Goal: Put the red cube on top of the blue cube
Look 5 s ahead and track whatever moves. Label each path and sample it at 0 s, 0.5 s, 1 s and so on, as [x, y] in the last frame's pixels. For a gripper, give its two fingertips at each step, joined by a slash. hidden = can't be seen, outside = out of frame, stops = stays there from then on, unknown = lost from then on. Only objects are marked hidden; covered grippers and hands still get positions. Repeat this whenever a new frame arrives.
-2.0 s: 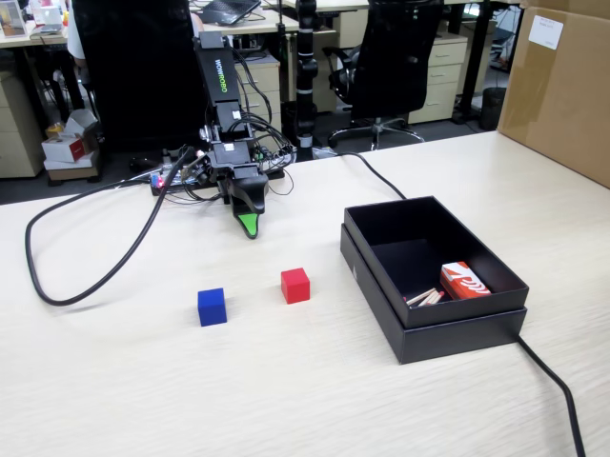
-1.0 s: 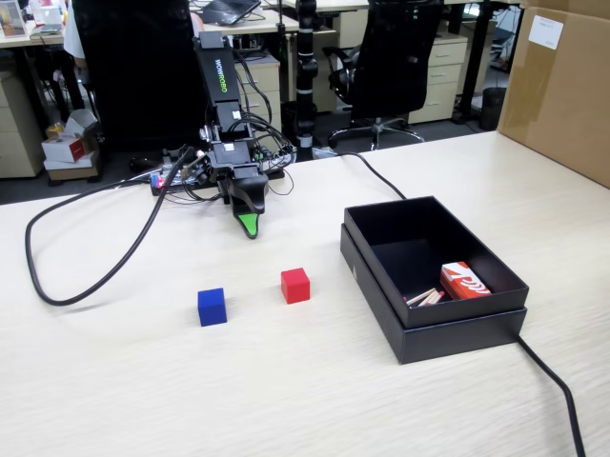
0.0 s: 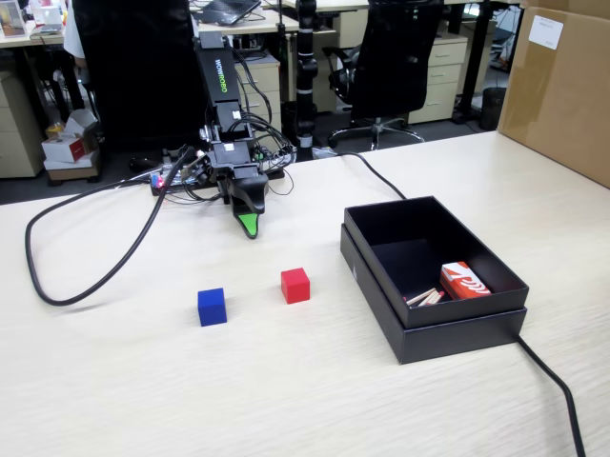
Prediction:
black robot gripper: [253, 238]/[260, 213] [253, 238]/[260, 213] [253, 238]/[260, 213] [253, 238]/[260, 213] [252, 237]/[260, 215] [251, 233]/[263, 219] [266, 225]/[275, 221] [277, 241]/[284, 246] [287, 257]/[294, 271] [295, 271]/[302, 293] [292, 280]/[299, 301]

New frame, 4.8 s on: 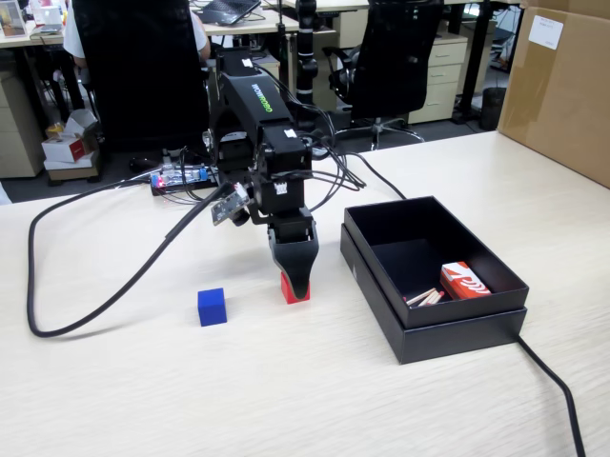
red cube: [295, 286] [295, 286] [294, 280] [290, 261] [247, 247] [218, 259] [209, 275] [209, 280] [208, 284] stops
black robot gripper: [294, 277]/[300, 298] [291, 284]/[296, 305] [289, 284]/[291, 300] [285, 266]/[287, 281] [242, 253]/[241, 267] [213, 264]/[210, 278] [204, 280]/[199, 295] [203, 283]/[198, 300] [203, 284]/[196, 303] [203, 285]/[195, 307] [212, 271]/[208, 295]

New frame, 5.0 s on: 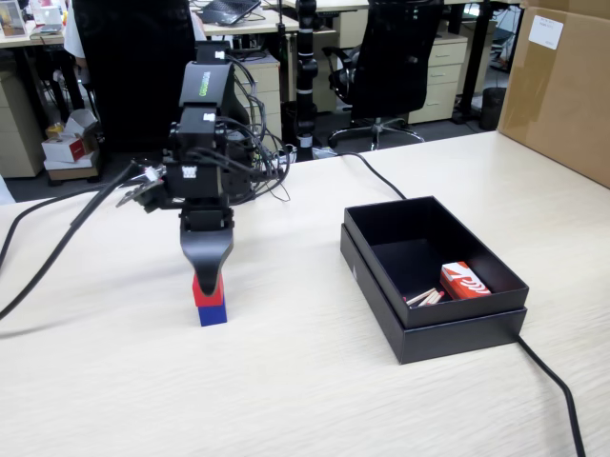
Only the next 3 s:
black robot gripper: [212, 271]/[208, 295] [259, 226]/[267, 222] [253, 232]/[260, 222] [250, 237]/[255, 221] [249, 237]/[255, 218] stops

